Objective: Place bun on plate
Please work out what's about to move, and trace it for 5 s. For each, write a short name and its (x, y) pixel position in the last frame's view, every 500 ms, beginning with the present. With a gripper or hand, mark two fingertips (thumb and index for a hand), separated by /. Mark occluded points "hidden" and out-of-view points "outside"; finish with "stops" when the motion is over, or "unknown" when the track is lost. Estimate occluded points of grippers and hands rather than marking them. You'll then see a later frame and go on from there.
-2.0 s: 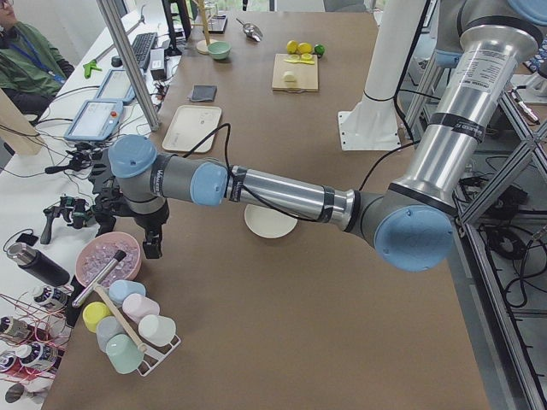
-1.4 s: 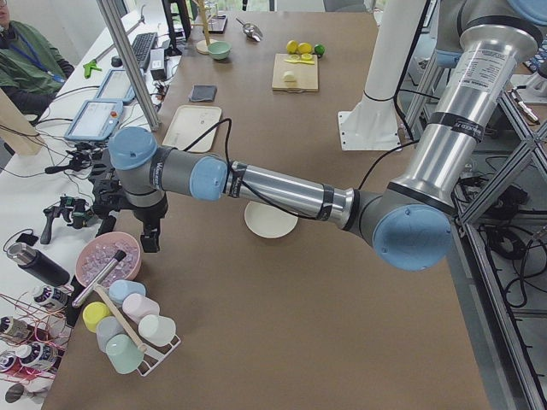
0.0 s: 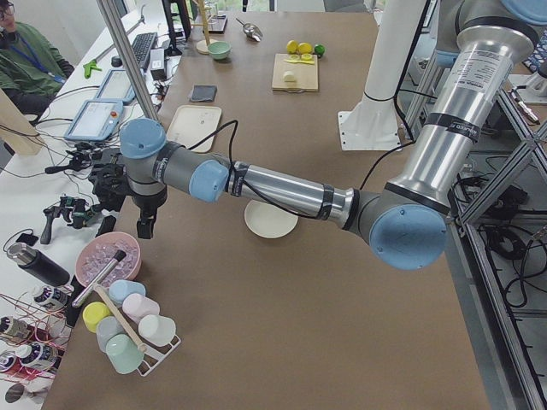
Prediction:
round cream plate: (271, 215) (271, 215) (271, 215) (271, 215) (271, 215) (271, 215) (271, 215) (268, 209) (264, 198) (254, 154) (257, 135)
robot's left gripper: (149, 237)/(157, 208) (159, 215)/(169, 189) (189, 211)/(201, 189) (221, 222)/(234, 202) (233, 231)/(247, 214) (241, 231)/(255, 215) (244, 233)/(255, 222) (250, 226)/(251, 225) (245, 209)/(245, 208) (235, 171)/(236, 170) (237, 144)/(238, 143)

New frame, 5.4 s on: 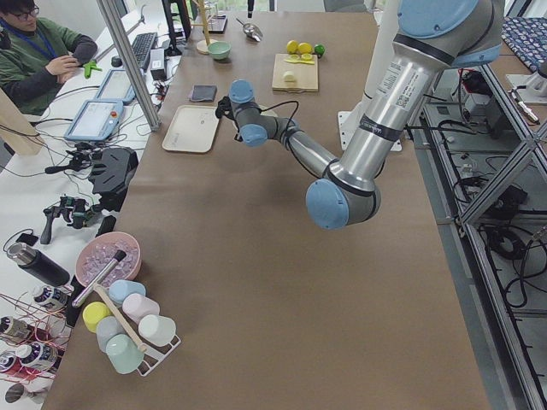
round cream plate: (259, 120) (268, 121) (270, 123) (270, 125) stops
hand on the right: (62, 76)/(62, 83) (62, 76)/(62, 84) (63, 76)/(62, 83) (63, 76)/(62, 83) (63, 75)/(62, 83) (64, 74)/(63, 82) (65, 72)/(63, 81) (66, 69)/(64, 80) (68, 65)/(65, 76) stops
robot's left gripper: (246, 137)/(246, 137) (259, 135)/(260, 134) (264, 135)/(266, 131) (245, 132)/(254, 115) (228, 132)/(237, 113) (212, 140)/(221, 121) (201, 157)/(212, 137) (200, 165)/(211, 145) (200, 175)/(212, 154) (204, 181)/(215, 161) (205, 184)/(217, 164)
robot's right gripper: (250, 19)/(250, 13) (250, 20)/(250, 14) (251, 22)/(250, 15) (251, 23)/(250, 17) (253, 39)/(253, 33) (259, 53)/(260, 47) (269, 68)/(271, 61) (282, 76)/(282, 67) (289, 79)/(288, 72) (288, 80)/(288, 75) (280, 72)/(280, 71)

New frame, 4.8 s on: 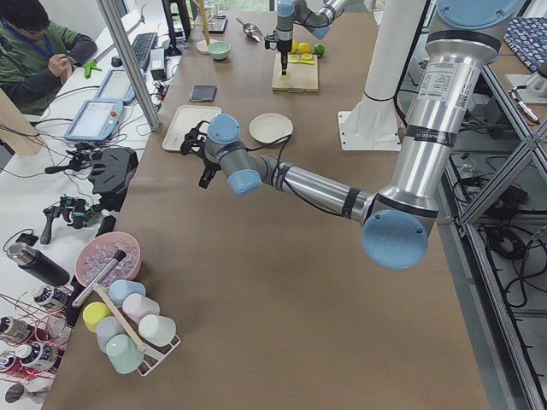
pale yellow bun: (285, 75) (276, 77) (268, 79) (263, 87) (265, 102) (269, 114) (263, 121) (257, 128) stops
robot's left gripper: (205, 184)/(216, 163) (206, 183)/(217, 163) (208, 180)/(220, 160) (207, 175)/(219, 156) (205, 171)/(218, 152) (205, 170)/(217, 151) (205, 173)/(217, 154) (203, 174)/(215, 155) (202, 176)/(214, 157) (186, 183)/(198, 162) (160, 195)/(173, 173)
robot's right gripper: (284, 76)/(284, 75) (272, 68)/(272, 67) (263, 71)/(263, 71) (262, 85)/(261, 84) (262, 102)/(262, 101) (268, 114)/(267, 113) (270, 118)/(269, 116) (272, 118)/(268, 111) (262, 107)/(259, 101) (241, 80)/(241, 74) (231, 48)/(231, 41)

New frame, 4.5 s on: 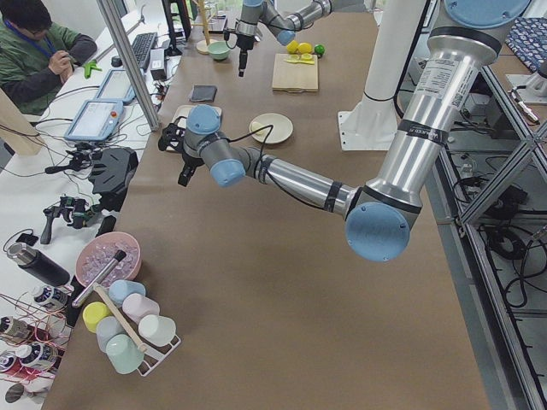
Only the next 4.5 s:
hand on the left: (67, 53)/(71, 58) (67, 53)/(71, 58) (66, 54)/(71, 59) (65, 55)/(70, 61) (66, 55)/(71, 61) (67, 55)/(72, 61) (70, 56)/(75, 61) (73, 58)/(78, 62) (85, 61)/(92, 62) (94, 64)/(102, 62)
robot's left gripper: (184, 183)/(196, 162) (159, 197)/(172, 174) (150, 210)/(161, 184) (148, 225)/(157, 196) (153, 240)/(158, 209) (166, 257)/(168, 227) (177, 272)/(177, 240) (173, 267)/(172, 236) (172, 266)/(172, 235) (173, 273)/(176, 242)
robot's right gripper: (240, 78)/(240, 72) (230, 46)/(230, 39) (229, 30)/(231, 23) (237, 19)/(239, 12) (244, 17)/(245, 10) (245, 16)/(247, 9) (244, 15)/(246, 7) (239, 18)/(241, 11) stops

